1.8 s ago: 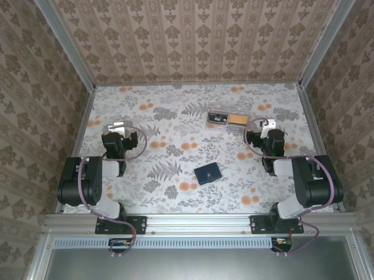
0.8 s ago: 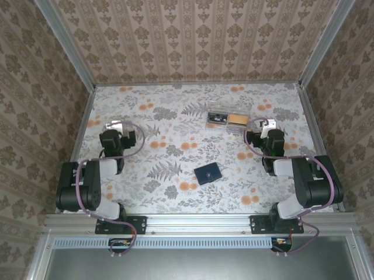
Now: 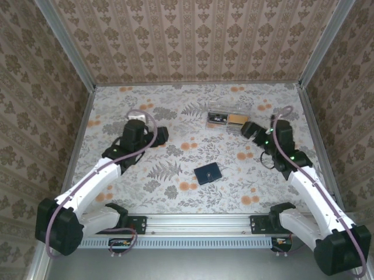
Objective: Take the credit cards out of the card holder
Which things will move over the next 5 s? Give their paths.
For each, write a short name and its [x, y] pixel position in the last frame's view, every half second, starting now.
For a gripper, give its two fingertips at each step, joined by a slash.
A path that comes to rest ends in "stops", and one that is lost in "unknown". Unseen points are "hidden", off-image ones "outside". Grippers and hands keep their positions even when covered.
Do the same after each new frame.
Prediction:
dark blue card holder: [208, 173] [208, 173] [208, 173] [208, 173] [208, 173] [201, 169] [196, 166] stops
robot's left gripper: [143, 133]/[163, 130] [146, 145]/[167, 143] [134, 148]/[155, 144] [134, 155]/[156, 152] [140, 151]/[160, 149] [142, 151]/[163, 149] [144, 152]/[164, 150] [145, 153]/[164, 150] [145, 153]/[164, 151] [145, 153]/[164, 151] [150, 155]/[167, 152]
robot's right gripper: [246, 126]/[263, 135] [215, 179]/[233, 181] [198, 181]/[218, 182] [186, 165]/[206, 166] [199, 179]/[219, 181] [191, 174]/[212, 175] [185, 158]/[199, 157] [194, 166]/[206, 163] [191, 162]/[201, 160] [195, 163]/[199, 162] [199, 162]/[199, 162]

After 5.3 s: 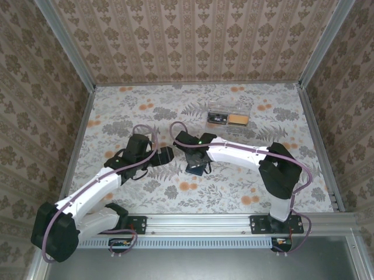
dark blue card holder: [196, 164] [196, 164] [197, 164] [195, 163] [191, 163] [191, 164] [191, 164] [191, 164] [188, 165] [194, 165] [193, 165]
robot's left gripper: [154, 157]/[171, 153] [153, 155]/[170, 151] [153, 156]/[170, 151] [160, 157]/[168, 155] [180, 160]/[180, 160] [187, 165]/[187, 165] [191, 166]/[192, 166] [171, 161]/[179, 155] [153, 156]/[164, 150] [161, 160]/[172, 156] [171, 161]/[181, 158]
robot's right gripper: [198, 159]/[199, 159] [195, 163]/[203, 160] [200, 162]/[203, 161] [200, 161]/[201, 161] [194, 159]/[195, 159] [194, 163]/[194, 163] [197, 163]/[197, 163] [197, 154]/[197, 154] [195, 150]/[195, 150] [216, 161]/[222, 160] [210, 158]/[218, 157]

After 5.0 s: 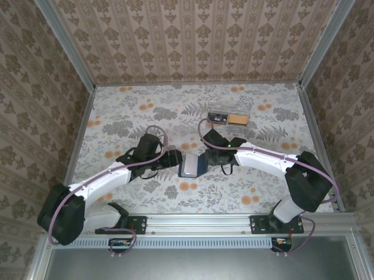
dark blue card holder: [193, 165] [193, 166] [192, 166] [196, 166] [201, 166] [206, 166] stops
robot's left gripper: [170, 161]/[181, 158] [180, 163]/[190, 161] [181, 166]/[192, 164] [185, 165]/[199, 161] [192, 164]/[205, 162] [207, 166]/[217, 165] [214, 165]/[222, 164] [218, 168]/[224, 167] [219, 169]/[224, 168] [218, 170]/[224, 170] [206, 159]/[214, 158]
robot's right gripper: [210, 158]/[218, 157] [212, 161]/[218, 160] [212, 161]/[218, 160] [212, 162]/[218, 161] [214, 163]/[221, 162] [228, 158]/[237, 160] [228, 167]/[233, 168] [228, 165]/[234, 167] [226, 157]/[232, 160] [220, 160]/[225, 163] [222, 162]/[225, 163]

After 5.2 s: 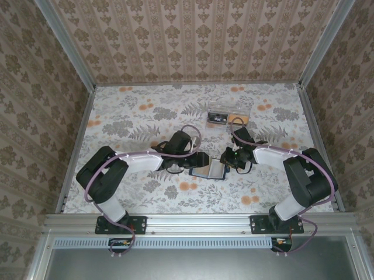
orange credit card: [202, 167] [202, 167] [202, 167] [204, 167] [205, 167] [206, 167] [206, 167] [206, 167] [206, 167] [209, 167] [215, 167]
robot's right gripper: [222, 162]/[226, 163] [222, 162]/[225, 164] [221, 162]/[225, 164] [221, 162]/[225, 164] [221, 162]/[225, 164] [222, 156]/[230, 159] [217, 152]/[219, 153] [213, 164]/[215, 165] [211, 165]/[214, 167] [212, 165]/[212, 165] [220, 166]/[220, 166]

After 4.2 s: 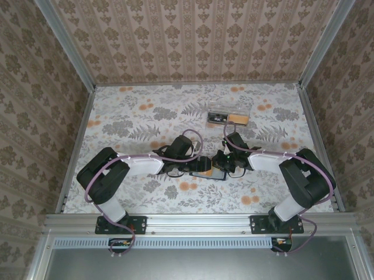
orange credit card: [206, 167] [211, 167] [217, 167] [223, 167] [228, 144] [232, 129] hidden hidden hidden hidden hidden
robot's left gripper: [198, 167]/[210, 167] [197, 166]/[208, 165] [196, 166]/[208, 165] [196, 166]/[208, 165] [189, 154]/[205, 153] [168, 149]/[184, 150] [160, 154]/[176, 155] [157, 154]/[174, 155] [155, 153]/[172, 153] stops
robot's right gripper: [211, 165]/[212, 166] [215, 165]/[215, 165] [224, 166]/[225, 167] [229, 165]/[230, 165] [235, 143]/[236, 143] [229, 124]/[230, 124] [230, 120]/[231, 119] [235, 115]/[235, 115] stops

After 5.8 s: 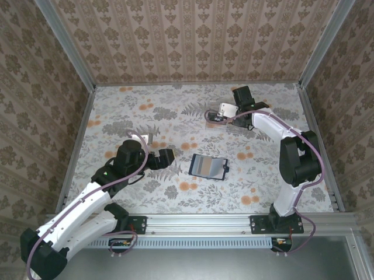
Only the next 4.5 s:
robot's left gripper: [154, 153]/[172, 152] [155, 154]/[172, 153] [155, 154]/[172, 153] [154, 154]/[172, 153] [154, 154]/[172, 153] [162, 157]/[177, 156] [174, 159]/[189, 158] [185, 162]/[197, 162] [195, 164]/[203, 164] [198, 164]/[206, 164]
robot's right gripper: [238, 116]/[238, 115] [237, 115]/[237, 114] [237, 116]/[237, 116] [237, 119]/[238, 114] [236, 115]/[239, 110] [232, 117]/[235, 115] [216, 163]/[219, 163] [216, 168]/[219, 168] [218, 173]/[220, 172] [221, 167]/[226, 167]

